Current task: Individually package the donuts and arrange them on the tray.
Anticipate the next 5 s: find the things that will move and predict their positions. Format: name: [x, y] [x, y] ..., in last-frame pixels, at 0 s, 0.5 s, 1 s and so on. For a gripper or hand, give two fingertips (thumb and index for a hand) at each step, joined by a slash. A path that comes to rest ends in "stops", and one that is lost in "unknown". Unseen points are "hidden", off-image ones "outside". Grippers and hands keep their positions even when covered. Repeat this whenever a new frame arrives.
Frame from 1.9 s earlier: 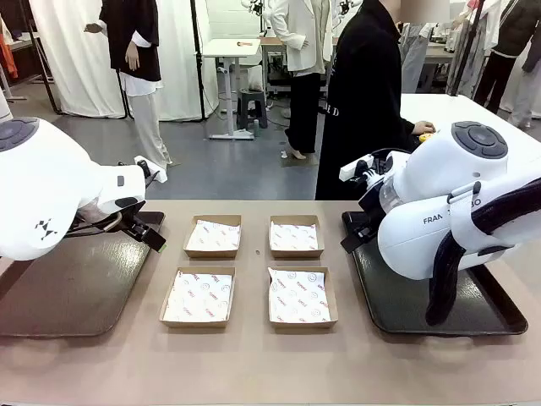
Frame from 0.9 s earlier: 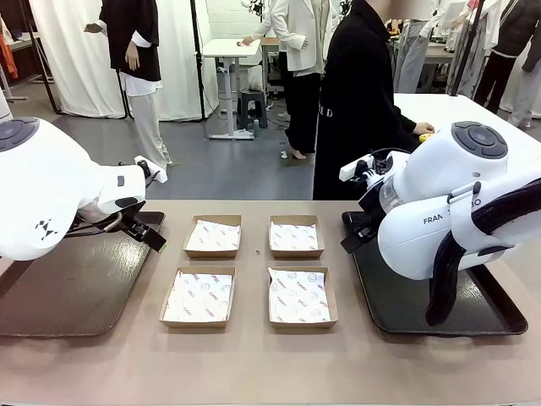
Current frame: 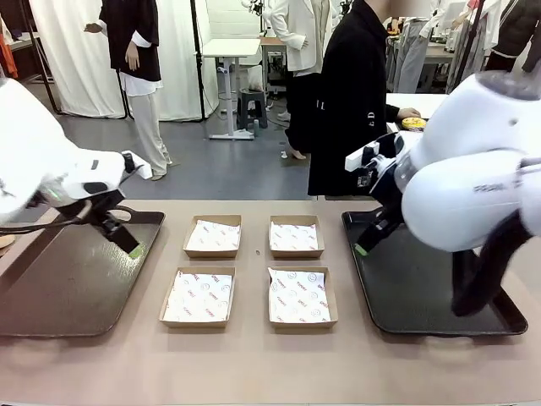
purple donut with white drizzle: hidden [395, 131] [359, 128] [324, 125] [296, 128] [274, 137] [252, 145] [234, 150] [223, 149] [219, 152] [224, 150]
yellow frosted donut: [414, 124] [405, 124] [377, 124] [349, 124] [327, 130] [309, 140] [291, 151] [277, 153] [267, 152] [265, 154] [269, 153]
chocolate sprinkled donut: hidden hidden hidden [322, 134] [303, 140] [272, 150] [241, 160] [228, 168] [219, 169] [216, 173] [222, 170]
red frosted donut: hidden [436, 129] [401, 131] [366, 133] [336, 141] [309, 153] [281, 166] [273, 171] [266, 171] [264, 173] [269, 170]
small black serving tray: [422, 131] [415, 133] [381, 133] [347, 134] [316, 140] [289, 151] [261, 162] [248, 168] [239, 168] [237, 171] [243, 168]
hand on the left: outside [396, 144]/[392, 156] [350, 138]/[346, 146] [305, 132]/[300, 137] [270, 133]/[265, 137] [242, 140]/[238, 143] [215, 147]/[211, 149] [194, 154]/[189, 157] [181, 155]/[176, 159] [178, 158]/[173, 162] [184, 158]/[179, 161]
hand on the right: [417, 117]/[421, 116] [417, 118]/[423, 117] [395, 123]/[401, 123] [373, 128]/[379, 129] [354, 138]/[360, 140] [336, 151]/[343, 154] [318, 164]/[326, 168] [308, 165]/[316, 169] [301, 160]/[308, 166] [298, 162]/[306, 168] [300, 157]/[310, 166]
robot's left gripper: [138, 253]/[114, 232] [83, 257]/[63, 237] [91, 261]/[70, 242] [76, 224]/[75, 240] outside/[15, 222] outside outside stops
robot's right gripper: [386, 226]/[359, 248] [435, 221]/[406, 245] [427, 224]/[398, 248] [410, 222]/[400, 216] [471, 232]/[486, 196] [507, 263]/[523, 224] [522, 272]/[535, 234] [521, 268]/[535, 229] stops

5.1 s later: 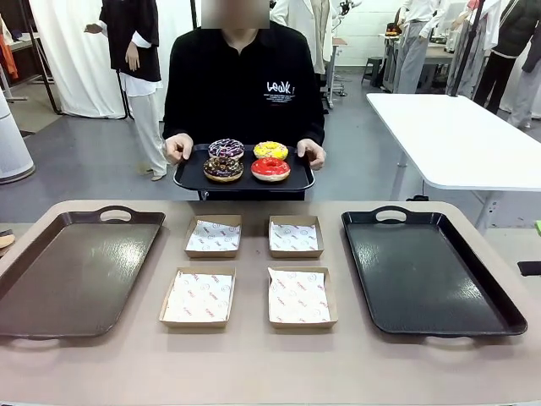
purple donut with white drizzle: [226, 150] [238, 146] [245, 144] [249, 142] stops
yellow frosted donut: [270, 152] [282, 148] [287, 146] [291, 144] stops
chocolate sprinkled donut: [223, 169] [237, 164] [243, 162] [248, 158] stops
red frosted donut: [270, 169] [282, 164] [288, 163] [292, 158] stops
small black serving tray: [244, 167] [257, 162] [264, 161] [268, 157] stops
hand on the left: [186, 158]/[180, 161] [200, 155]/[195, 156] [207, 154]/[201, 156] [215, 152]/[207, 155] stops
hand on the right: [301, 156]/[311, 165] [308, 156]/[321, 161] [311, 155]/[326, 159] [314, 153]/[329, 157] [314, 156]/[330, 158] [320, 159]/[330, 160] stops
robot's left gripper: outside outside [96, 161]/[69, 184] [169, 177]/[134, 186] [191, 205]/[156, 206] [203, 221]/[168, 221] [202, 221]/[168, 221] [203, 226]/[168, 226] [197, 236]/[175, 236] [198, 233]/[179, 233] [191, 237]/[188, 237]

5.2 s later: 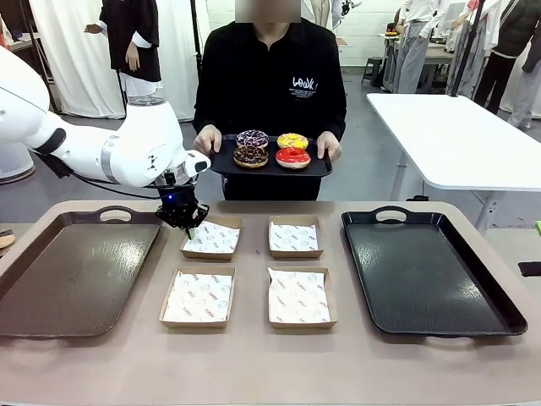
paper-lined cardboard box: [212, 238] [214, 226] [213, 212] [209, 201] stops
purple donut with white drizzle: [252, 140] [251, 138] [250, 134] [251, 133] [251, 135] [245, 122] [234, 115] [227, 158] [220, 193] [215, 200] [215, 199]
hand on the left: [216, 151]/[210, 154] [214, 148]/[208, 151] [214, 144]/[207, 146] [233, 131]/[225, 138] [258, 127]/[260, 135] [245, 126]/[263, 125] [222, 123]/[252, 114] [206, 162]/[225, 163] [195, 192]/[205, 203] [196, 174]/[199, 186] [202, 143]/[195, 151]
hand on the right: [320, 157]/[330, 158] [319, 148]/[328, 153] [320, 138]/[328, 148] [322, 133]/[328, 145] [322, 136]/[328, 148] [323, 136]/[329, 148] [323, 134]/[329, 147] [323, 134]/[330, 147] [322, 134]/[329, 147] [321, 135]/[328, 147] [314, 137]/[322, 148]
robot's left gripper: [190, 236]/[190, 236] [192, 229]/[191, 229] [185, 206]/[185, 206] [182, 192]/[182, 192] stops

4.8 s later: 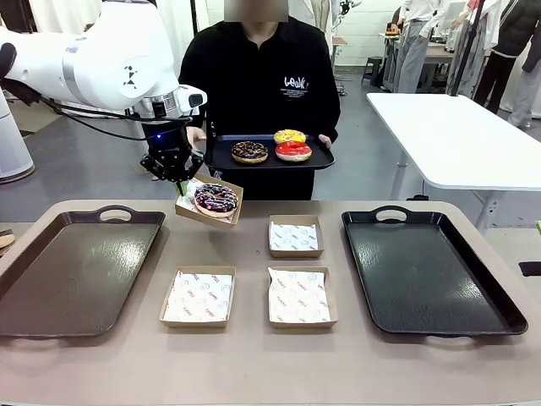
paper-lined cardboard box: [210, 200] [208, 199] [161, 186] [123, 198] [107, 208] [102, 212] [103, 212] [106, 214] [114, 217] stops
purple donut with white drizzle: [216, 200] [214, 198] [170, 184] [134, 197] [119, 208] [114, 212] [114, 212] [117, 214] [124, 217] [127, 218] [122, 218]
yellow frosted donut: [290, 138] [276, 140] [276, 140] [283, 138] [291, 138] stops
chocolate sprinkled donut: [249, 152] [234, 154] [236, 153] [243, 151] [249, 149] stops
red frosted donut: [293, 151] [278, 154] [279, 152] [286, 150] [292, 150] [292, 150] [292, 149] stops
small black serving tray: [270, 152] [254, 154] [256, 153] [262, 152] [269, 150] stops
hand on the left: [205, 139]/[197, 151] [197, 149]/[191, 151] [198, 150]/[191, 156] [206, 147]/[198, 154] [214, 144]/[206, 150] [216, 141]/[208, 149] stops
hand on the right: [320, 135]/[327, 147] [306, 140]/[314, 150] [306, 138]/[314, 148] [314, 137]/[321, 148] [324, 139]/[329, 150] [325, 140]/[330, 151] [325, 137]/[329, 149] [325, 135]/[329, 147] outside outside outside
robot's left gripper: [182, 192]/[182, 192] [180, 192]/[180, 192] [132, 181]/[132, 181] [95, 193]/[95, 193] [78, 202]/[78, 202] [75, 204]/[75, 204] [76, 204]/[75, 204] [78, 206]/[78, 206] [91, 213]/[90, 213] stops
robot's right gripper: [522, 268]/[536, 230] [518, 257]/[530, 218] [449, 167]/[435, 132] [412, 198]/[378, 183] [386, 208]/[349, 198] [380, 206]/[345, 194] [381, 207]/[346, 196] [348, 218]/[312, 215] [335, 223]/[301, 222] [333, 222]/[299, 220] [330, 223]/[297, 221]

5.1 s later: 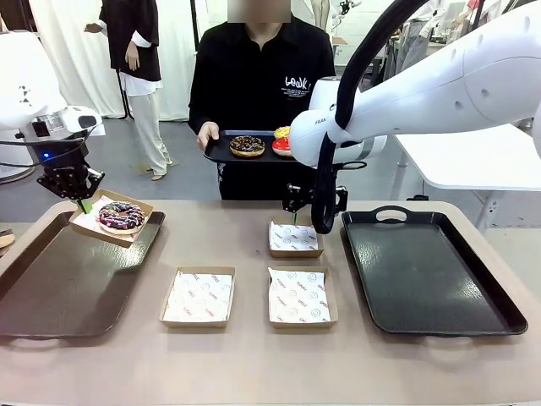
paper-lined cardboard box: [112, 218] [112, 219] [114, 221] [118, 223] [123, 225] [124, 224] [126, 226] [127, 228] [126, 230] stops
purple donut with white drizzle: [121, 218] [121, 219] [123, 221] [126, 223] [130, 225] [132, 224] [134, 225] [135, 227] stops
robot's left gripper: [86, 211]/[86, 211] [85, 212]/[85, 212] [87, 214]/[87, 214] [92, 218]/[92, 218] [97, 217]/[97, 217] [99, 216]/[99, 216] [101, 219]/[101, 219] [104, 222]/[104, 222] [117, 221]/[90, 220] [119, 220]/[87, 219] [121, 216]/[86, 216]
robot's right gripper: [329, 223]/[295, 221] [330, 227]/[298, 226] [332, 229]/[299, 227] [332, 229]/[300, 227] [332, 230]/[300, 228] [332, 230]/[300, 228] [332, 230]/[300, 228] [333, 231]/[300, 228] [320, 233]/[311, 233] stops

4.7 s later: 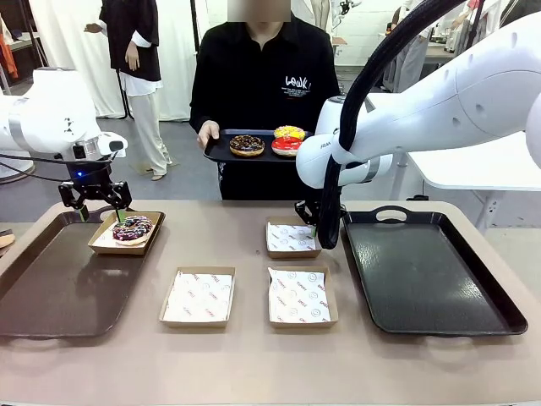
paper-lined cardboard box: [293, 237] [292, 237] [301, 210] [298, 190] [294, 187] stops
yellow frosted donut: [289, 134] [289, 134] [289, 134] [287, 133] [286, 133] [286, 133] [286, 128] [276, 125] [273, 157] [285, 177] [286, 182]
hand on the left: [216, 138]/[205, 145] [216, 138]/[205, 145] [216, 136]/[205, 144] [208, 130]/[200, 142] [253, 128]/[257, 131] [289, 128]/[303, 125] [289, 132]/[303, 130] [276, 134]/[291, 130] [263, 171]/[279, 169] [255, 177]/[270, 178] [221, 152]/[231, 153]
robot's left gripper: [119, 220]/[87, 219] [124, 210]/[88, 213] [91, 168]/[64, 194] outside outside outside stops
robot's right gripper: [316, 233]/[315, 233] [317, 232]/[316, 232] [327, 204]/[327, 204] [327, 185]/[326, 185] [321, 180]/[320, 180] stops

